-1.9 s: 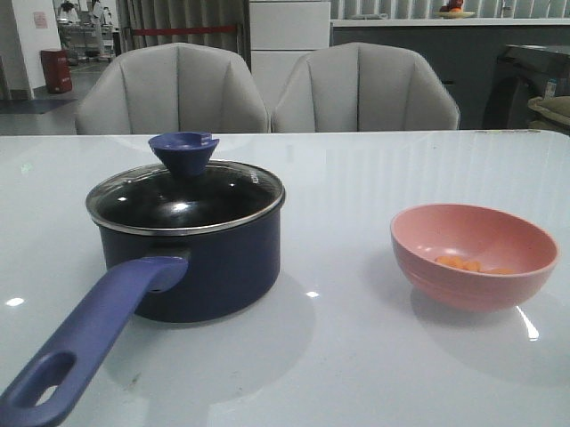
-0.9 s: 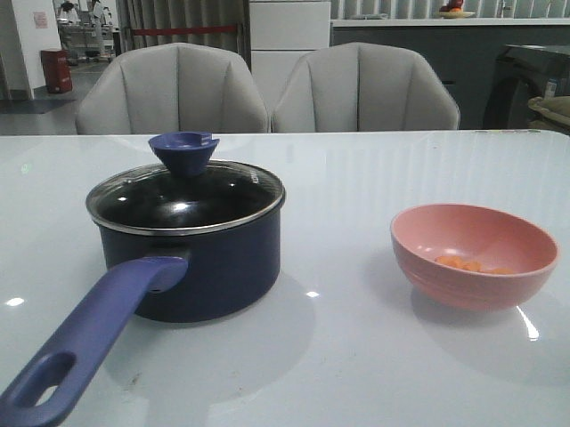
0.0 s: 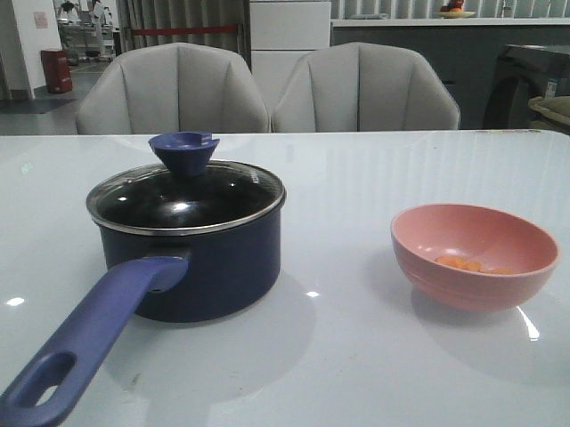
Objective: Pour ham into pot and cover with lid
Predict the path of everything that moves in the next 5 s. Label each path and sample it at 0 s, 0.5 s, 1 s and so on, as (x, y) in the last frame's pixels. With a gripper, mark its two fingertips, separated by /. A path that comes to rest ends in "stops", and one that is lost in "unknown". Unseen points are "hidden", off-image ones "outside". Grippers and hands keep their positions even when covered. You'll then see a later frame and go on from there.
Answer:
left gripper: outside outside outside outside outside (71, 60)/(161, 59) (136, 112)/(222, 116) (146, 146)/(232, 153) (147, 162)/(231, 170) (151, 164)/(229, 172) (156, 165)/(227, 173)

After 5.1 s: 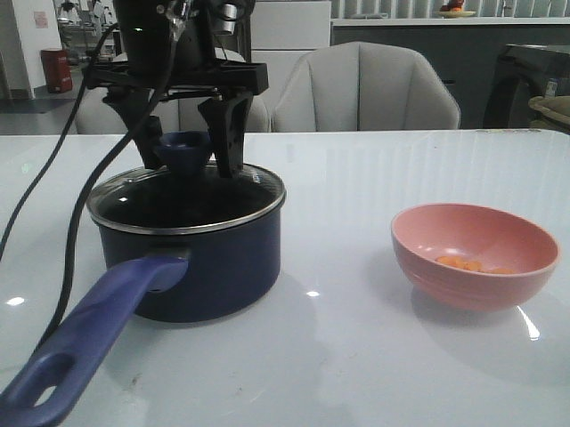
glass lid with blue knob: (186, 190) (188, 190) (201, 182) (202, 165) (156, 169) (86, 191) (15, 212) (0, 236) (0, 266) (0, 274) (0, 274)
left gripper: (157, 165)/(227, 173) (159, 165)/(229, 173) (171, 159)/(240, 166) (171, 141)/(240, 149) (131, 145)/(187, 153) (72, 170)/(103, 177) (13, 195)/(19, 201) (0, 219)/(1, 225) (0, 247)/(4, 253) (0, 258)/(5, 265) (0, 236)/(8, 242)

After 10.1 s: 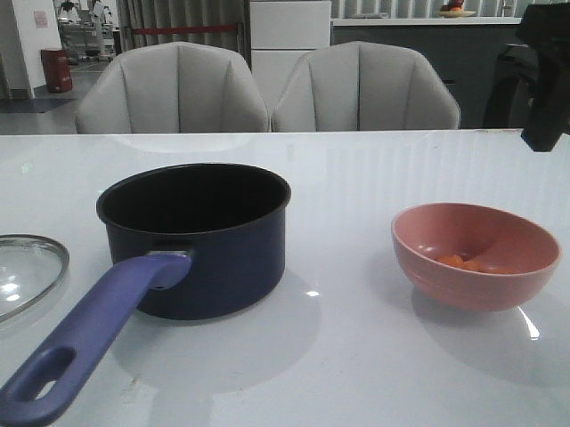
pink bowl: (475, 256) (475, 256) (445, 221) (346, 108) (256, 97) (194, 96) (189, 94) (184, 73) (180, 55) (177, 60) (184, 65)
orange ham slices: (472, 268) (472, 268) (444, 235) (345, 125) (259, 127) (200, 138) (194, 141) (186, 122) (178, 107) (170, 116) (177, 119)
right gripper: (537, 147)/(568, 147) (498, 242)/(568, 243) (493, 212)/(521, 211) (394, 100)/(422, 95) (305, 80)/(327, 73) (244, 74)/(264, 66) (236, 76)/(257, 68) (235, 60)/(257, 54) (237, 47)/(258, 41) (236, 59)/(259, 52) (244, 63)/(266, 57)

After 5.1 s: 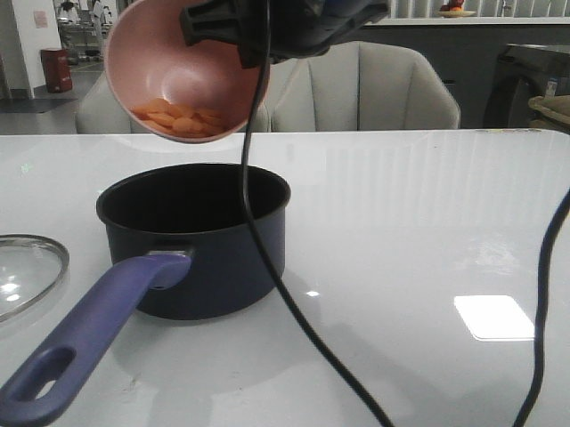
pink bowl: (186, 66) (193, 99) (168, 100) (170, 84) (181, 86) (183, 79) (185, 72) (312, 47) (488, 70) (486, 165) (478, 251)
orange ham slices: (179, 119) (190, 154) (164, 157) (176, 142) (196, 146) hidden hidden hidden hidden hidden hidden
right gripper: (246, 64)/(268, 58) (244, 90)/(270, 82) (222, 84)/(249, 78) (215, 46)/(239, 35) (213, 33)/(234, 17) (215, 25)/(236, 10) (217, 18)/(239, 4) (368, 24)/(386, 22) (551, 66)/(563, 59) (545, 156)/(566, 153) (530, 232)/(562, 231)

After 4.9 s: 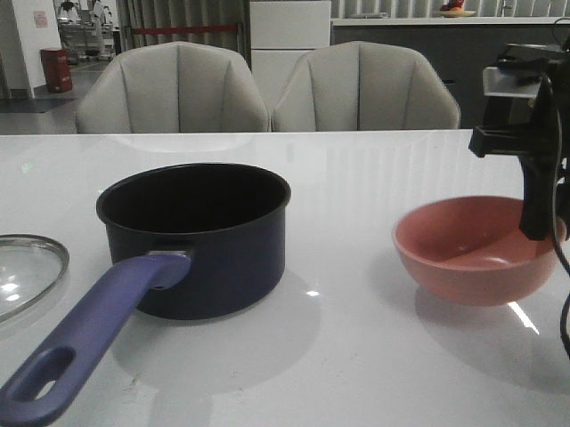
left gripper: outside outside outside outside outside outside outside outside outside (0, 189)/(1, 194) (0, 220)/(4, 225)
right gripper: (533, 236)/(563, 236) (511, 205)/(558, 201) (515, 111)/(568, 109) (533, 27)/(568, 25) outside outside outside outside outside outside outside

